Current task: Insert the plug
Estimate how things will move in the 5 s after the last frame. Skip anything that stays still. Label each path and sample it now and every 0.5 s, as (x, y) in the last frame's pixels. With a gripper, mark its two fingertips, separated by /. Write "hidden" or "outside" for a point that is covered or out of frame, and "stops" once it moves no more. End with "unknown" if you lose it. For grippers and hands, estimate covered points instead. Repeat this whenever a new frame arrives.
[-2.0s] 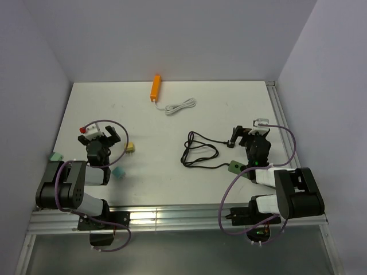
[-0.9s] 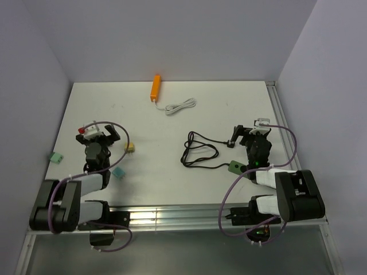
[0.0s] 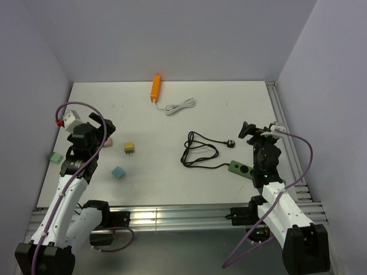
yellow plug adapter: (129, 148) (129, 148) (129, 148) (129, 148) (131, 146) (151, 149) (188, 175) (199, 182) (193, 179) (194, 182) (195, 183)
robot's left gripper: (95, 135)/(109, 121) (112, 145)/(125, 136) (119, 149)/(132, 143) (122, 147)/(131, 143) (126, 146)/(133, 143) (142, 138)/(148, 136) (184, 164)/(191, 169) (197, 176)/(203, 184) (190, 174)/(196, 182) (192, 177)/(198, 186) (193, 178)/(199, 186)
robot's right gripper: (246, 121)/(265, 126) (245, 123)/(260, 131) (238, 125)/(253, 133) (237, 126)/(252, 133) (236, 125)/(250, 132) (224, 128)/(237, 132) (206, 151)/(215, 148) (214, 180)/(222, 177) (205, 189)/(213, 184) (196, 177)/(205, 173) (194, 183)/(202, 179)

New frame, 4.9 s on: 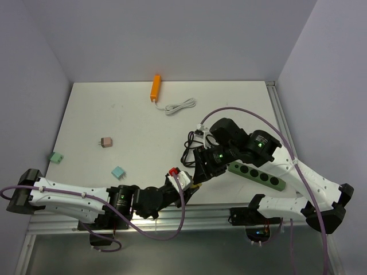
yellow plug adapter: (195, 183) hidden (195, 182) hidden hidden hidden hidden (245, 166) stops
robot's left gripper: (193, 178)/(199, 186) (193, 178)/(199, 187) (184, 171)/(197, 188) (156, 160)/(170, 167) (161, 161)/(175, 166) (169, 169)/(181, 175) (172, 174)/(181, 181) (170, 173)/(178, 181) stops
robot's right gripper: (194, 183)/(202, 179) (192, 187)/(200, 183) (196, 183)/(200, 180) (208, 159)/(212, 154) (236, 143)/(240, 138) (251, 171)/(254, 166) (248, 172)/(251, 168) (248, 169)/(250, 165) stops

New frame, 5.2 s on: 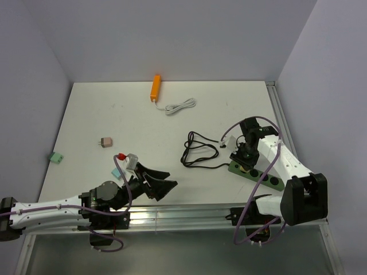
robot's left gripper: (169, 173)/(177, 181) (170, 174)/(177, 182) (168, 173)/(176, 181) (167, 173)/(175, 181) (167, 174)/(175, 182) (152, 161)/(169, 162) (123, 142)/(144, 135) (97, 128)/(113, 122) (99, 134)/(112, 130) (99, 142)/(112, 138) (101, 143)/(110, 140)
robot's right gripper: (246, 170)/(248, 165) (247, 173)/(249, 168) (247, 173)/(249, 168) (247, 173)/(248, 168) (240, 165)/(248, 148) (217, 137)/(236, 126) (207, 150)/(224, 148) (203, 160)/(216, 159) (207, 165)/(220, 161) (208, 169)/(220, 164) (208, 170)/(220, 164)

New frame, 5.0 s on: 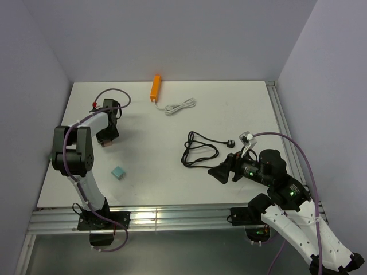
pink plug adapter: (107, 142) (115, 137) (146, 136) (155, 154) (154, 161) (155, 162) hidden (180, 160) (186, 158) (185, 157) (182, 155)
robot's left gripper: (101, 143)/(110, 140) (107, 136)/(116, 132) (143, 139)/(150, 132) (152, 160)/(157, 150) (153, 167)/(157, 157) (154, 168)/(158, 158) (154, 167)/(158, 158) (148, 163)/(156, 157) (152, 147)/(161, 157) (165, 144)/(174, 160) (173, 145)/(181, 161)
robot's right gripper: (208, 170)/(220, 164) (209, 168)/(221, 163) (195, 162)/(204, 158) (157, 175)/(171, 166) (151, 164)/(163, 158) (150, 162)/(161, 158) (153, 161)/(158, 159) (178, 161)/(183, 160) (188, 156)/(192, 157) (181, 152)/(185, 154) (179, 151)/(182, 154)

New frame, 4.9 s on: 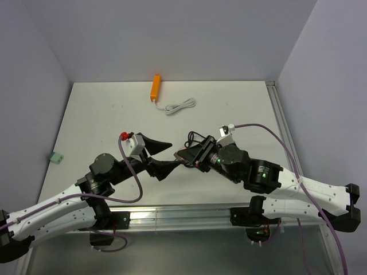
pink plug adapter: (182, 155) (180, 152) (173, 148) (158, 153) (160, 157) (161, 162) (161, 164) (163, 164) (168, 164) (203, 152) hidden
robot's left gripper: (172, 144)/(180, 161) (176, 147)/(184, 161) (175, 148)/(180, 155) (156, 152)/(161, 161) (159, 154)/(163, 164) (161, 159)/(165, 170) (161, 160)/(164, 171) (162, 160)/(165, 171) (157, 152)/(167, 172) (134, 148)/(149, 154) (156, 164)/(166, 168)
robot's right gripper: (179, 151)/(183, 154) (177, 150)/(180, 153) (169, 149)/(180, 156) (181, 167)/(195, 161) (166, 161)/(176, 158) (163, 165)/(167, 164) (162, 165)/(165, 164) (160, 165)/(162, 165) (165, 165)/(168, 164) (202, 154)/(207, 150) (237, 168)/(240, 163)

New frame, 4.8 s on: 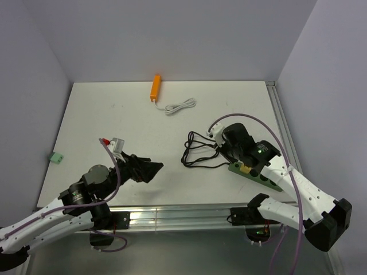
robot's left gripper: (150, 159)/(162, 163) (157, 165)/(164, 171) (153, 166)/(159, 173) stops
robot's right gripper: (226, 154)/(230, 149) (248, 182)/(250, 176) (256, 173)/(259, 167) (256, 173)/(259, 168) stops

